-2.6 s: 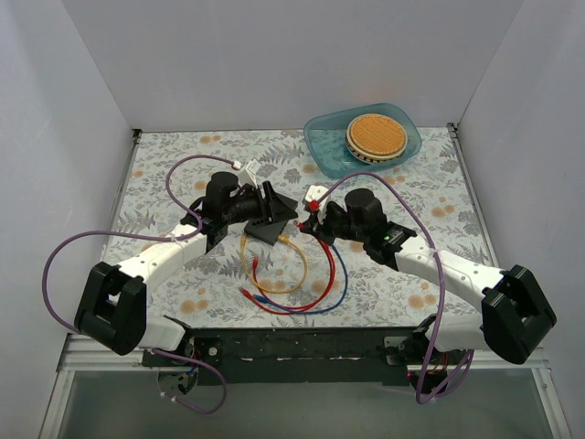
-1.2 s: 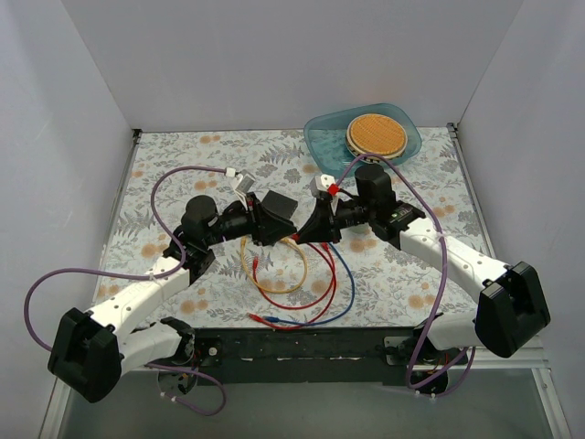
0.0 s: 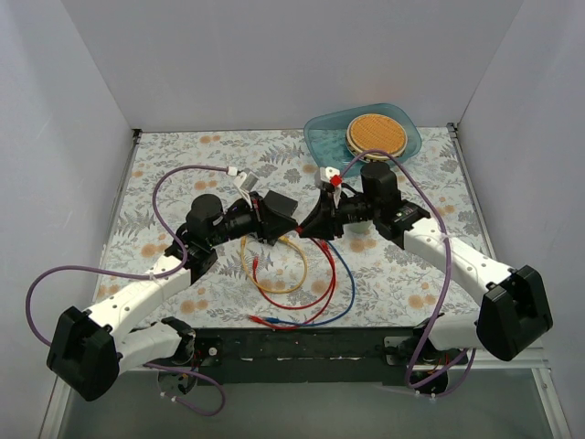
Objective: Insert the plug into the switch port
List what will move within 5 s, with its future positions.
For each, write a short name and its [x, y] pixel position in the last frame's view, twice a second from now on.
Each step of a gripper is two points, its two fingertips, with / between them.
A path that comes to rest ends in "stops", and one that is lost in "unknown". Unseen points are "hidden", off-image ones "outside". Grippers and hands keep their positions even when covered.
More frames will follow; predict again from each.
red ethernet cable: [306, 286] [313, 279] [319, 273] [318, 273] [320, 275] [327, 280] [328, 284] [328, 284] [326, 280] [323, 277] [322, 274]
blue ethernet cable: [324, 294] [334, 287] [344, 282] [343, 282] [343, 284] [347, 287] stops
robot's left gripper: [296, 221]/[298, 223] [291, 200]/[294, 200] [290, 202]/[293, 201] [290, 202]/[293, 201] [288, 200]/[291, 200] [271, 210]/[286, 218] [285, 220]/[291, 225] [288, 223]/[291, 226] [291, 226]/[292, 227] [279, 203]/[281, 203] [271, 204]/[272, 203]
robot's right gripper: [299, 233]/[299, 227] [298, 221]/[304, 203] [289, 218]/[296, 204] [293, 210]/[299, 200] [291, 208]/[291, 208] [290, 221]/[290, 221] [288, 234]/[288, 234] [289, 234]/[289, 234] [291, 233]/[291, 233] [293, 222]/[302, 202] [284, 218]/[295, 198]

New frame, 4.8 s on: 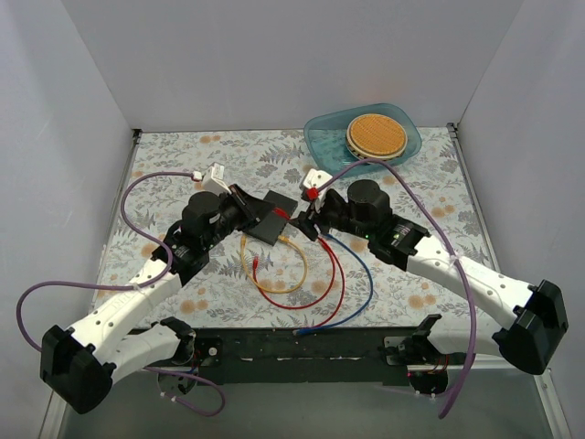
red ethernet cable: [322, 274] [322, 274] [322, 274] [322, 274] [326, 276] [330, 279] stops
robot's left gripper: [271, 204]/[273, 203] [271, 204]/[272, 203] [272, 205]/[274, 203] [273, 205]/[275, 204] [251, 210]/[276, 195] [224, 211]/[251, 197] [238, 210]/[264, 200] [243, 212]/[269, 204] [247, 217]/[272, 209] stops
robot's right gripper: [289, 219]/[301, 198] [282, 216]/[291, 200] [280, 218]/[285, 209] [281, 213]/[281, 213] [289, 220]/[289, 220] [301, 229]/[301, 229] [299, 235]/[299, 235] stops

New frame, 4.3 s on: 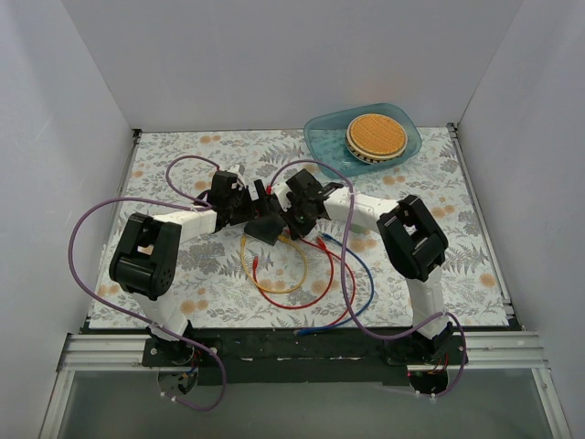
robot's left gripper: [250, 217]/[274, 209] [251, 217]/[275, 210] [246, 218]/[270, 211] [245, 222]/[265, 216] [248, 222]/[267, 218] [248, 222]/[267, 218] [249, 222]/[267, 218] [249, 222]/[267, 219] [249, 222]/[266, 220] [250, 224]/[266, 223] [256, 227]/[271, 227]

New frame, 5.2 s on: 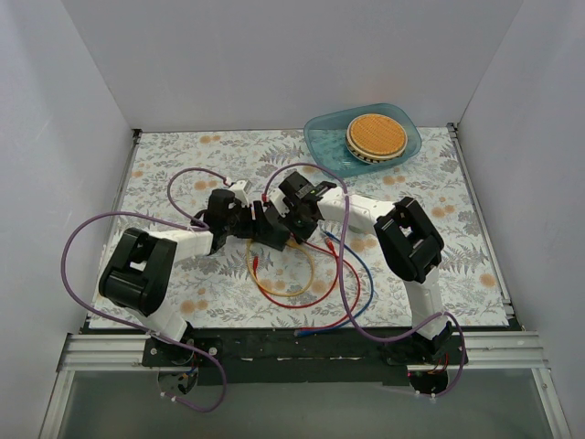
yellow ethernet cable: [281, 270] [287, 272] [288, 271] [286, 270] [284, 274] [285, 277] [284, 281] stops
robot's left gripper: [259, 228]/[274, 229] [265, 232]/[279, 233] [263, 231]/[281, 231] [260, 229]/[281, 229] [256, 233]/[280, 233] [257, 237]/[284, 234] [232, 226]/[259, 216] [233, 232]/[259, 221] [235, 236]/[260, 223] stops
robot's right gripper: [298, 240]/[298, 240] [303, 241]/[303, 241] [302, 238]/[302, 238] [298, 238]/[298, 238] [296, 242]/[297, 241] [296, 242]/[303, 233] [281, 255]/[287, 245] [296, 248]/[303, 239] [321, 245]/[328, 240] [326, 239]/[332, 235] [330, 243]/[334, 240]

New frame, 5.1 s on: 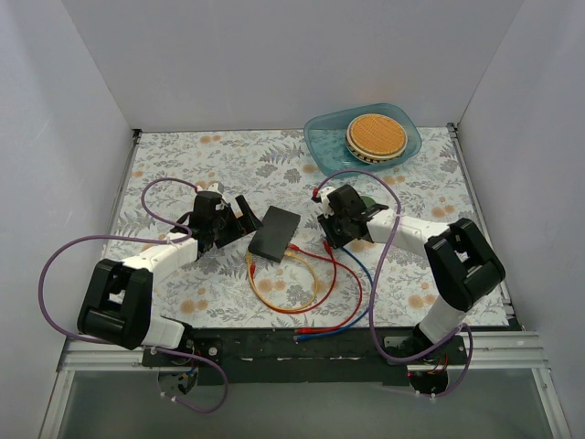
blue ethernet cable: [346, 294] [342, 293] [338, 292] [336, 293] [335, 294] [334, 295] [334, 295] [334, 292] [333, 292] [329, 299] [328, 298]
robot's left gripper: [237, 236]/[262, 224] [238, 236]/[262, 224] [238, 237]/[262, 225] [239, 236]/[263, 224] [239, 236]/[264, 224] [239, 237]/[264, 225] [240, 238]/[264, 226] [243, 237]/[266, 226] [279, 226]/[294, 229] [289, 228]/[298, 232] [297, 235]/[299, 236]
robot's right gripper: [330, 243]/[334, 240] [331, 239]/[331, 239] [336, 230]/[336, 230] [333, 232]/[343, 226] [332, 241]/[342, 234] [326, 241]/[335, 235] [323, 244]/[330, 240] [325, 239]/[325, 239] [309, 238]/[309, 238] [307, 243]/[307, 243] [307, 243]/[307, 243]

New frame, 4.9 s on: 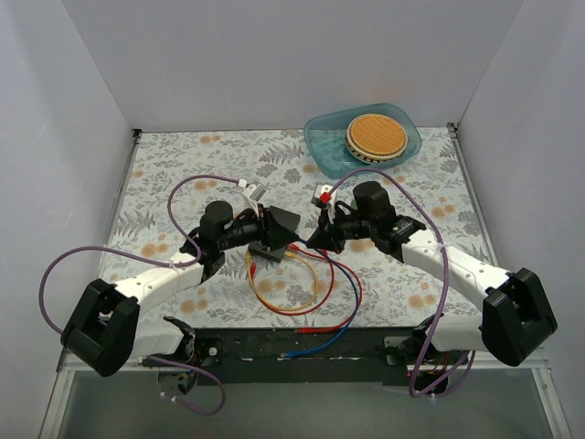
blue ethernet cable: [329, 299] [327, 297] [325, 296] [325, 294] [324, 293] [325, 303] [326, 304] [326, 303] [338, 285] [351, 262] [350, 259]
robot's left gripper: [295, 234]/[299, 236] [297, 231]/[298, 232] [296, 232]/[298, 232] [295, 229]/[297, 229] [280, 222]/[292, 228] [286, 234]/[292, 240] [287, 235]/[293, 242] [295, 242]/[297, 245] [294, 234]/[295, 236] [288, 204]/[290, 204] [283, 211]/[285, 210]
robot's right gripper: [307, 243]/[307, 243] [299, 247]/[304, 237] [295, 239]/[299, 232] [297, 235]/[298, 234] [300, 237]/[300, 237] [293, 254]/[293, 254] [296, 250]/[296, 250] [296, 248]/[296, 248] [295, 250]/[297, 237] [296, 232]/[310, 208] [297, 219]/[311, 200]

